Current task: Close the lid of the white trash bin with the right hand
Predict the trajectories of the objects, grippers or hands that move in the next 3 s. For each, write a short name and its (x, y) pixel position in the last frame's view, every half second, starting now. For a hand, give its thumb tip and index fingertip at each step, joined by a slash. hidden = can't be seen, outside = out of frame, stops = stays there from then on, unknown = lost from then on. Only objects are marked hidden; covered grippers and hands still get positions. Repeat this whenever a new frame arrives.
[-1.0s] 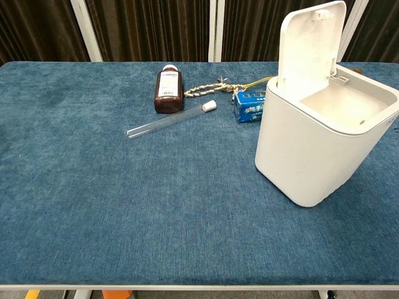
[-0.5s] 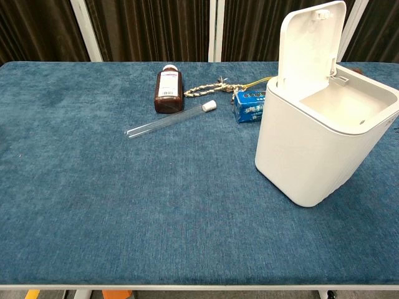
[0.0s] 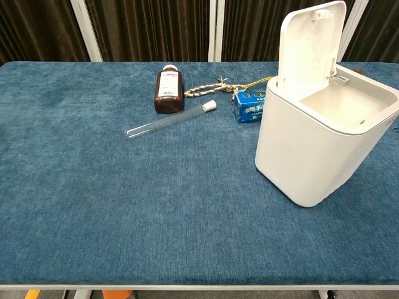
white trash bin lid: (310, 50) (310, 50) (310, 50) (322, 57) (337, 75) (334, 91) (335, 95)
right black robot hand: outside outside (373, 32)/(291, 6) (376, 46)/(320, 12) (355, 69)/(329, 31) (346, 92)/(326, 56) outside

